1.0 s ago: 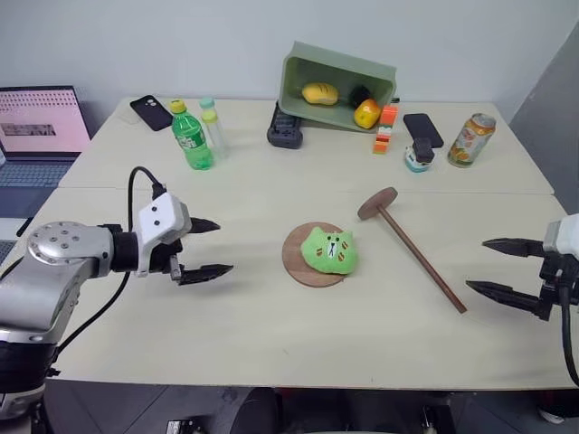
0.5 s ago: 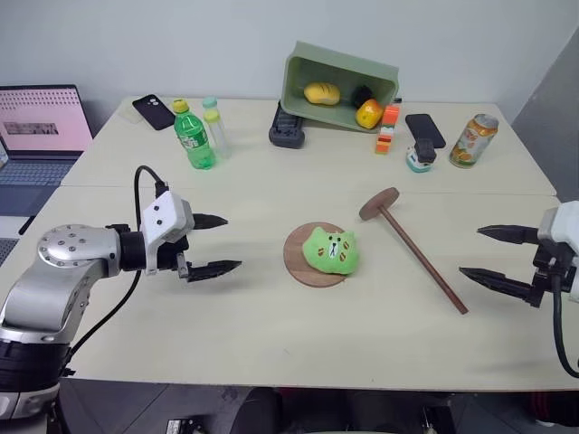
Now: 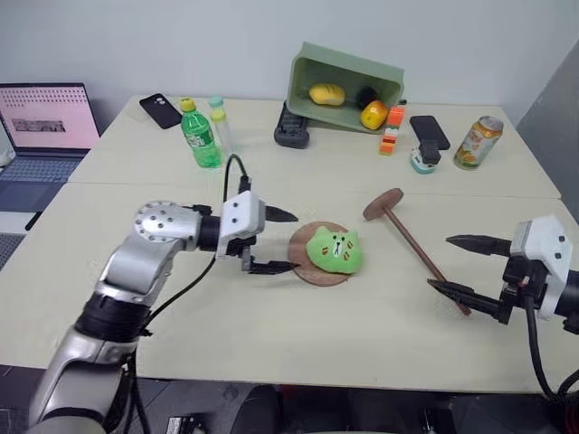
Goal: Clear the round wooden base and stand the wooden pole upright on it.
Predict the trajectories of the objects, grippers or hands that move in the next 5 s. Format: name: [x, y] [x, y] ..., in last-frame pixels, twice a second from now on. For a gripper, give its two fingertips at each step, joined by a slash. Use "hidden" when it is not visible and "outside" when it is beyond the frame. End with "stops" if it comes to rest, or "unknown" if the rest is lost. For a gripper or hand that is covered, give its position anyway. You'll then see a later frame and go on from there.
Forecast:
green plush toy: [335, 250] [337, 250] [339, 246] [322, 222] [145, 139] [142, 168] [149, 197] [153, 203] stops
round red fruit: hidden [179, 219] [178, 219] [175, 220] [172, 221] [170, 220] [165, 224] stops
left gripper: [299, 220]/[300, 265] [328, 235]/[327, 276] [335, 233]/[337, 260] [311, 215]/[318, 225] [132, 137]/[141, 142] [132, 165]/[144, 169] [123, 153]/[161, 162] [186, 150]/[219, 177] [286, 231]/[293, 278] [303, 237]/[309, 286] [305, 240]/[312, 290]
right gripper: [445, 240]/[427, 280] [414, 247]/[396, 290] [406, 249]/[389, 294] [403, 243]/[386, 288] [356, 203]/[346, 251] [323, 196]/[312, 245] [332, 200]/[320, 247] [362, 196]/[346, 237] [414, 207]/[388, 233] [407, 219]/[384, 236] [402, 225]/[387, 238]

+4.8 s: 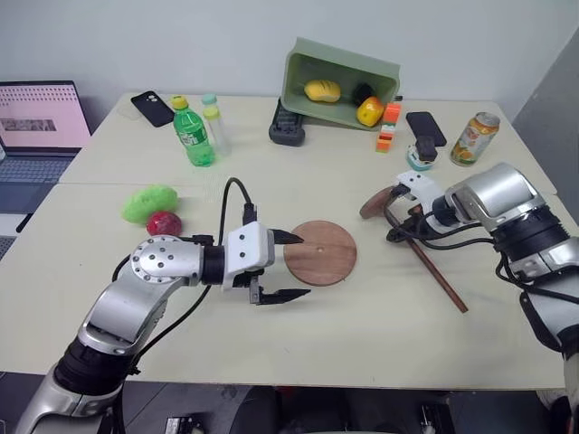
wooden pole with round top: [406, 237] [404, 237] [357, 146] [326, 128] [310, 155] [307, 166] [309, 166] [312, 169] [317, 169] [321, 169] [324, 167]
left gripper: [304, 241]/[311, 290] [308, 240]/[314, 290] [272, 239]/[280, 286] [256, 235]/[266, 281] [256, 235]/[265, 280] [259, 240]/[267, 286] [262, 242]/[270, 288] [262, 243]/[269, 287] [263, 243]/[270, 288] [266, 245]/[273, 289] [268, 245]/[274, 289]
right gripper: [404, 222]/[386, 238] [398, 229]/[389, 238] [342, 162]/[335, 170] [309, 149]/[303, 157] [298, 169]/[290, 177] [296, 179]/[289, 187] [298, 178]/[291, 186] [300, 181]/[293, 189] [303, 181]/[297, 188] [308, 184]/[300, 192] [312, 215]/[302, 228]

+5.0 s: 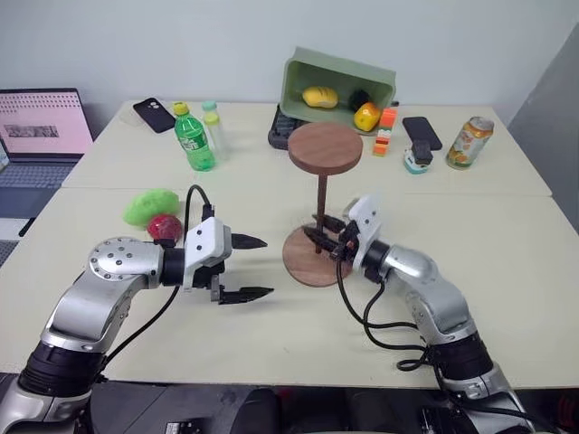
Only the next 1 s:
left gripper: [268, 245]/[274, 289] [253, 231]/[264, 274] [238, 216]/[254, 258]
right gripper: [312, 215]/[302, 228] [357, 214]/[342, 237] [401, 213]/[383, 247]

